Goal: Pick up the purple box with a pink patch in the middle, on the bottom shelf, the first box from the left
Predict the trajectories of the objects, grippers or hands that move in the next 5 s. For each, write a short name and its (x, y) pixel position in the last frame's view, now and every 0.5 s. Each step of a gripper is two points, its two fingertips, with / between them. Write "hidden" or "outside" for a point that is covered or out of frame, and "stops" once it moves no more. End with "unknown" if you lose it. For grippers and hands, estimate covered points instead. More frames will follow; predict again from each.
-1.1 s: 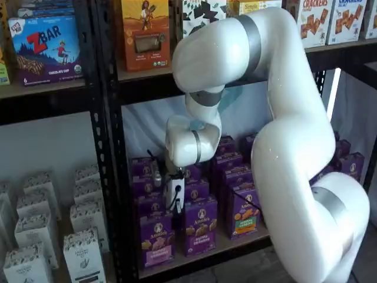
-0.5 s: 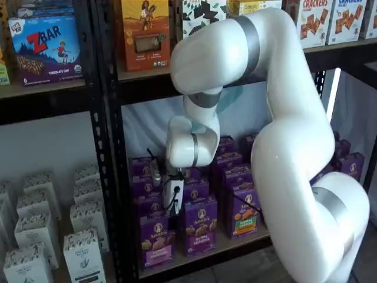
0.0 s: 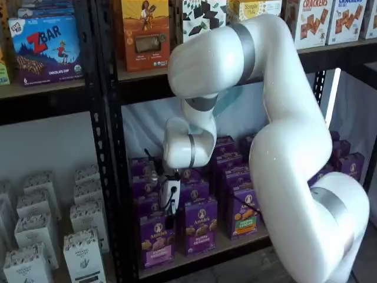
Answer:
robot gripper: (169, 229)/(164, 215) (167, 228)/(162, 214) (166, 229)/(161, 215) (166, 232)/(162, 218) (167, 234)/(163, 222) (167, 233)/(164, 225) stops

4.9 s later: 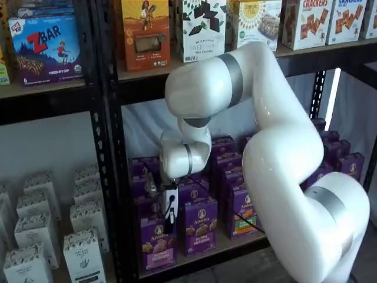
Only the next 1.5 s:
purple box with pink patch: (158, 243) (163, 249) (169, 249) (176, 249)
robot gripper: (168, 233)/(166, 225) (173, 238)/(170, 230) (181, 238)/(177, 229) (188, 237)/(184, 229)

